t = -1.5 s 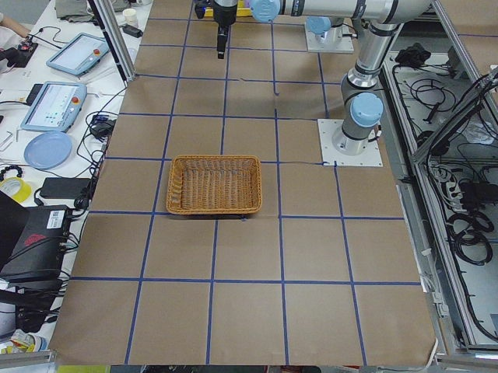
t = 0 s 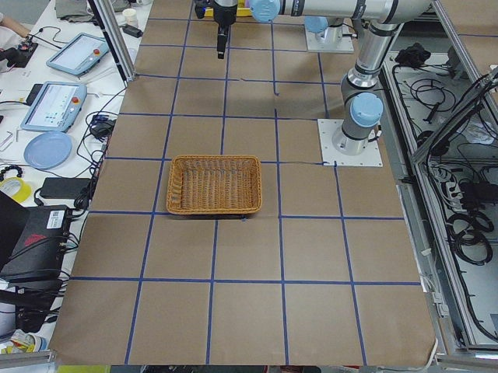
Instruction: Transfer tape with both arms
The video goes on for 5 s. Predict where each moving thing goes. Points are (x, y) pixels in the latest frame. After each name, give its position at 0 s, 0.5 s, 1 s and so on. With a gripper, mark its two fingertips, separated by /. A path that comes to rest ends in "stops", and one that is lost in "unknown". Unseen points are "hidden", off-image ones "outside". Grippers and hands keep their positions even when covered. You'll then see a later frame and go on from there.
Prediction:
yellow tape roll: hidden hidden hidden (215, 35) (223, 62) (232, 71) (237, 76) stops
left gripper: (221, 58)/(221, 55) (221, 58)/(221, 55) (221, 58)/(221, 55) (221, 58)/(221, 55) (221, 58)/(221, 55) (221, 59)/(221, 56) (222, 61)/(222, 58) (225, 67)/(225, 63) (227, 73)/(227, 68) (230, 77)/(230, 73) (233, 82)/(233, 77)
right gripper: outside outside outside (210, 30)/(213, 32) (218, 54)/(221, 58) (226, 63)/(229, 66) (231, 68)/(234, 72) stops

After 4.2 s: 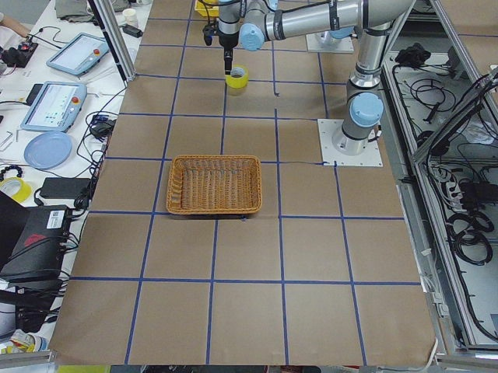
yellow tape roll: (237, 76) (237, 76) (237, 77) (234, 81) (222, 99) (210, 117) (199, 136) (200, 165) (202, 177) (204, 182) (204, 183)
left gripper: (228, 75)/(228, 70) (231, 79)/(231, 74) (234, 84)/(234, 79) (233, 91)/(233, 86) (218, 111)/(219, 106) (202, 130)/(205, 125) (189, 151)/(193, 146) (190, 181)/(194, 175) (185, 183)/(191, 175) (179, 174)/(187, 164) (194, 127)/(199, 119)

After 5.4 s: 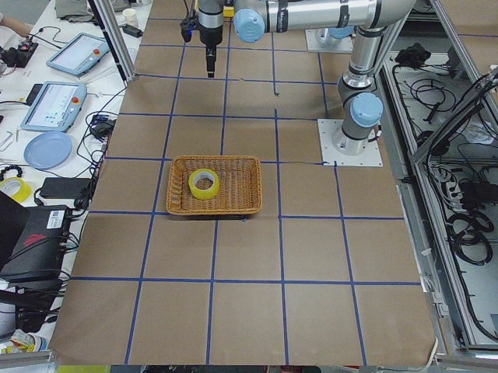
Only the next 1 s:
left gripper: (211, 77)/(212, 72) (220, 70)/(221, 66) (229, 63)/(230, 59)

